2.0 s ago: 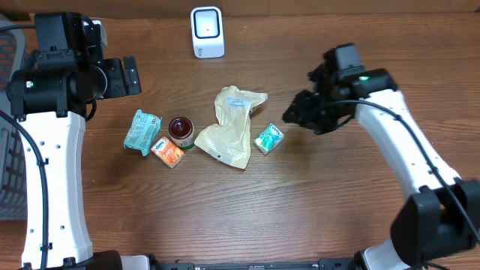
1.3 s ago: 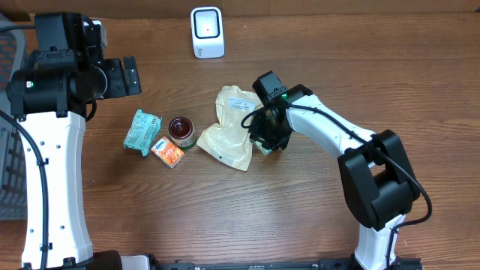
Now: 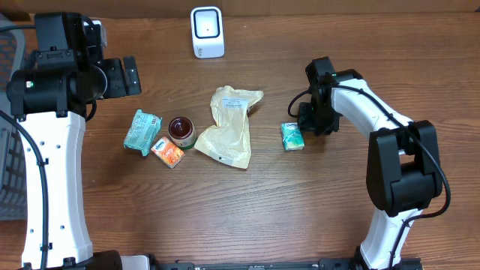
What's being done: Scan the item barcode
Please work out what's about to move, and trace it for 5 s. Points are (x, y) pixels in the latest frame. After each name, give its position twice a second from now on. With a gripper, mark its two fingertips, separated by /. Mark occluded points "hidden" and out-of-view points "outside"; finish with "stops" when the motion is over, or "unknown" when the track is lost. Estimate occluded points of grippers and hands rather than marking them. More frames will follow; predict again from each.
small teal tissue pack: (293, 137) (289, 138) (287, 140) (271, 114) (262, 89) (245, 83) (226, 36) hidden hidden hidden hidden
robot's right gripper: (303, 128)/(313, 129) (300, 126)/(312, 126) (293, 147)/(301, 147) (283, 132)/(283, 132) (267, 100)/(267, 100) (259, 99)/(259, 99) (234, 43)/(234, 43) (229, 14)/(229, 14) (224, 19)/(224, 19) (224, 23)/(224, 23) (228, 12)/(228, 11)

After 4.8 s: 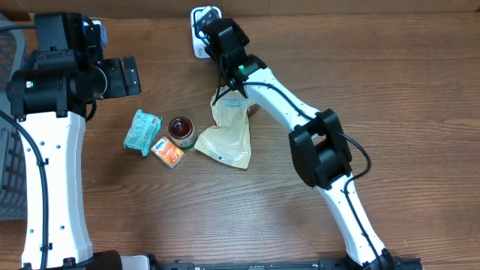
small teal tissue pack: hidden (281, 4) (310, 44) (345, 91) (372, 129) (373, 127) (373, 127) (373, 127) hidden hidden (373, 127)
beige snack pouch: (230, 127) (230, 127) (230, 127) (230, 127) (230, 127) (230, 127) (231, 127) (239, 125) (266, 124) (275, 130) (283, 137)
robot's right gripper: (225, 29)/(225, 29) (281, 7)/(281, 7) (363, 86)/(363, 86) (372, 120)/(373, 120) (358, 114)/(374, 125) (276, 99)/(300, 107) (236, 120)/(256, 122) (245, 123)/(248, 124) (288, 115)/(288, 115) (311, 129)/(313, 128) (256, 147)/(275, 134)

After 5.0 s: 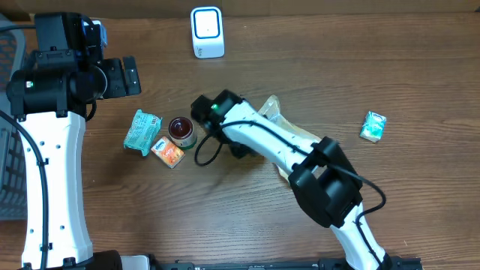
beige snack pouch: (283, 137) (281, 135) (281, 130) (268, 132) (255, 133) (260, 132) (267, 131) (267, 131) (268, 131) (272, 132) (272, 132)
robot's left gripper: (88, 82)/(135, 76) (88, 82)/(135, 76) (88, 82)/(135, 76) (88, 82)/(135, 76) (88, 82)/(135, 76) (88, 82)/(135, 76) (88, 82)/(135, 76) (88, 82)/(135, 76) (88, 75)/(135, 68) (171, 85)/(172, 85) (249, 107)/(249, 107)
robot's right gripper: (256, 147)/(275, 134) (252, 145)/(274, 132) (261, 136)/(279, 126) (278, 133)/(278, 133) (250, 129)/(250, 128) (252, 116)/(253, 116) (291, 122)/(302, 126) (285, 114)/(286, 114) (269, 134)/(270, 134) (271, 127)/(280, 128) (308, 105)/(323, 110)

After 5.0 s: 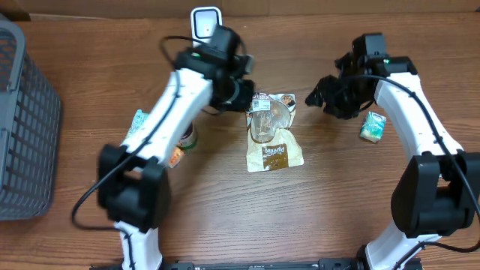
beige snack pouch: (272, 132) (272, 132) (268, 133) (264, 134) (263, 133) (263, 120) (228, 122) (230, 118) (233, 47) (240, 17) (238, 18)
robot's left gripper: (249, 107)/(249, 107) (263, 112)/(263, 112) (261, 117)/(262, 117) (261, 116)/(261, 116) (242, 103)/(242, 103) (149, 56)/(150, 56) (136, 70)/(136, 70) (133, 71)/(135, 71) (113, 78)/(154, 66) stops
robot's right gripper: (308, 105)/(323, 110) (297, 122)/(311, 128) (287, 130)/(299, 135) (273, 139)/(276, 140) (274, 141)/(274, 141) (274, 127)/(274, 127) (243, 130)/(243, 130) (245, 126)/(245, 125) (248, 76)/(248, 76) (250, 21)/(250, 21) (247, 30)/(247, 30)

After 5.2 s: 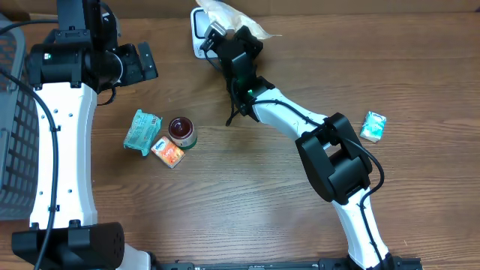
beige snack pouch: (234, 19) (242, 17) (249, 16) (270, 36) (321, 100) (343, 123) stops
robot's right gripper: (247, 31)/(247, 31) (244, 31)/(244, 31) (248, 35)/(248, 35) (292, 52)/(292, 52) (330, 108)/(330, 108) (351, 122)/(363, 123) (337, 98)/(368, 102) (221, 98)/(250, 82) (173, 128)/(199, 109) (170, 139)/(193, 121) (173, 135)/(189, 122)

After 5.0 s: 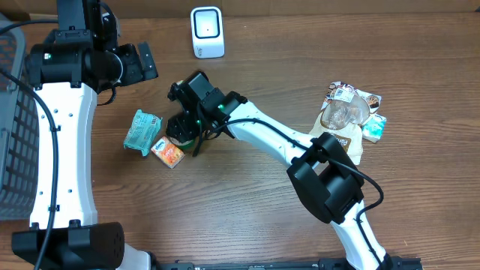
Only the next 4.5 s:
small dark jar with green lid: (181, 134) (200, 130) (233, 128) (245, 129) stops
robot's right gripper: (173, 135)/(189, 122) (198, 126)/(214, 117) (232, 126)/(250, 120) (233, 126)/(264, 114) (238, 138)/(255, 118) (239, 133)/(259, 122) (236, 131)/(268, 128) (234, 118)/(264, 124) (239, 120)/(265, 131) (240, 126)/(262, 129)

